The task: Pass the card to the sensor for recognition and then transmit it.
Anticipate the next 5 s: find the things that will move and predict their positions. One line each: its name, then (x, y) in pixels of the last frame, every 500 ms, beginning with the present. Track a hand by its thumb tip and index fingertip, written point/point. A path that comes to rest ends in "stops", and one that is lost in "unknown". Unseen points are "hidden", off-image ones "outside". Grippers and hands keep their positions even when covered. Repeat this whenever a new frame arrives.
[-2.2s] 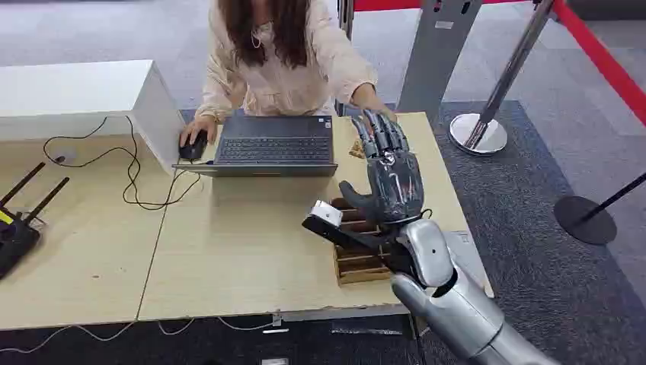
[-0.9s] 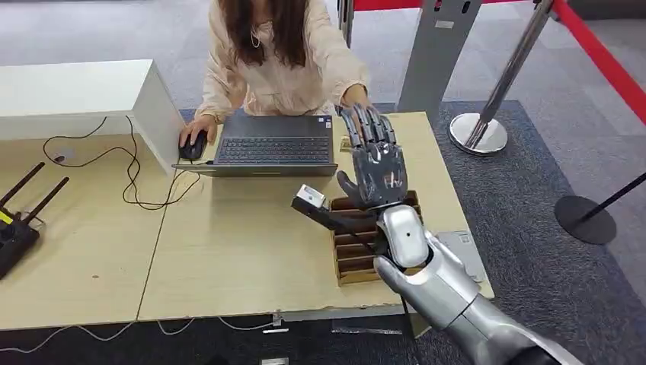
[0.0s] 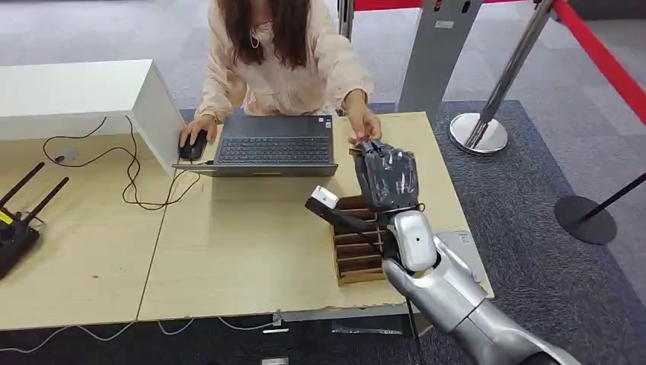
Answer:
gold printed card: (360, 151) (376, 156) (423, 178) (450, 204) (449, 226) (439, 239) (459, 233) (460, 238) (459, 243) (471, 217) (471, 136)
five-fingered robot hand: (358, 156)/(357, 147) (376, 158)/(373, 147) (422, 179)/(424, 168) (448, 205)/(454, 195) (447, 227)/(454, 217) (436, 239)/(437, 228) (455, 235)/(462, 225) (456, 239)/(464, 230) (455, 244)/(463, 235) (467, 219)/(478, 208) (467, 141)/(481, 123)
human hand on the right: (360, 136)/(366, 140) (302, 109)/(301, 118) (283, 108)/(278, 115) (284, 113)/(278, 118) (281, 111)/(275, 117) (282, 111)/(275, 117) (282, 110)/(275, 116) (282, 109)/(274, 115) (282, 109)/(274, 115) (284, 105)/(277, 111) (292, 81)/(285, 89)

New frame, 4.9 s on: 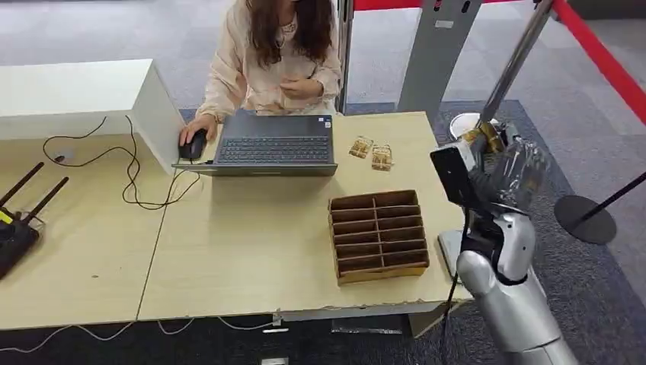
gold printed card: (482, 138) (423, 126) (364, 113) (329, 106) hidden (378, 139) stops
five-fingered robot hand: (479, 142)/(494, 126) (419, 134)/(430, 112) (358, 127)/(365, 99) (331, 137)/(336, 97) (357, 173)/(359, 114) (381, 202)/(369, 142) (375, 202)/(364, 160) (370, 207)/(357, 164) (366, 215)/(350, 164) (370, 217)/(356, 175) (380, 216)/(370, 180)
human hand on the right: (290, 79)/(281, 86) (304, 89)/(300, 101) (318, 100)/(320, 117) (336, 110)/(343, 127) (360, 119)/(372, 129) (373, 131)/(392, 135) (376, 132)/(398, 136) (379, 130)/(400, 133) (382, 128)/(401, 130) (314, 113)/(326, 117) (302, 111)/(312, 117)

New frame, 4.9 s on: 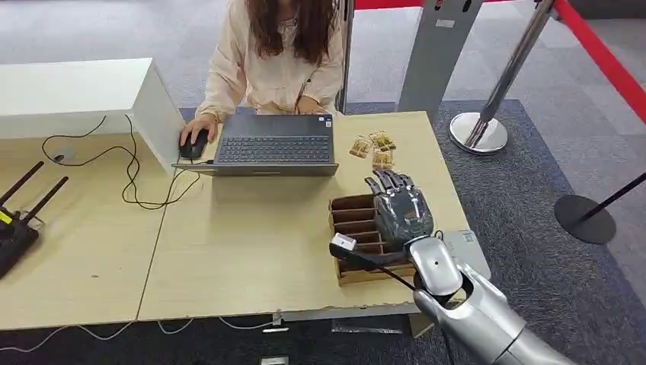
five-fingered robot hand: (378, 216)/(367, 179) (387, 217)/(378, 185) (389, 222)/(386, 193) (391, 222)/(390, 198) (391, 221)/(389, 198) (391, 220)/(389, 197) (385, 219)/(382, 196) (379, 220)/(374, 199) (376, 217)/(369, 196) (383, 208)/(376, 179) (394, 197)/(389, 154)

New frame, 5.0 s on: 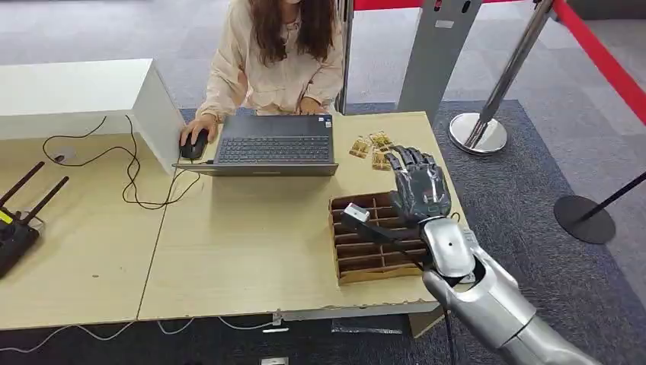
five-fingered robot hand: (394, 197)/(389, 154) (392, 204)/(383, 151) (401, 207)/(391, 158) (410, 210)/(400, 164) (409, 210)/(400, 166) (396, 212)/(388, 170) (400, 213)/(392, 172) (408, 213)/(402, 179) (408, 214)/(401, 185) (402, 211)/(397, 188) (397, 202)/(394, 186)

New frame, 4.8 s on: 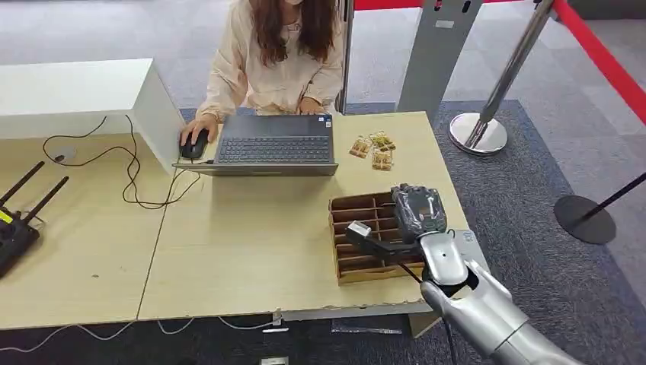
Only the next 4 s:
gold printed card: hidden hidden (396, 171) (390, 152) (347, 121) (321, 118) hidden (371, 143) (374, 143)
five-fingered robot hand: (398, 208)/(395, 191) (396, 194)/(394, 178) (395, 179)/(394, 166) (391, 157)/(390, 145) (351, 126)/(349, 113) (327, 126)/(321, 114) (333, 151)/(335, 89) (386, 171)/(405, 92) (404, 177)/(449, 115)
human hand on the right: (301, 111)/(310, 117) (303, 105)/(308, 113) (304, 99)/(305, 109) (356, 92)/(353, 107) (344, 103)/(336, 119) (333, 108)/(326, 122) (351, 112)/(358, 120) (365, 131)/(382, 137) (370, 135)/(386, 141)

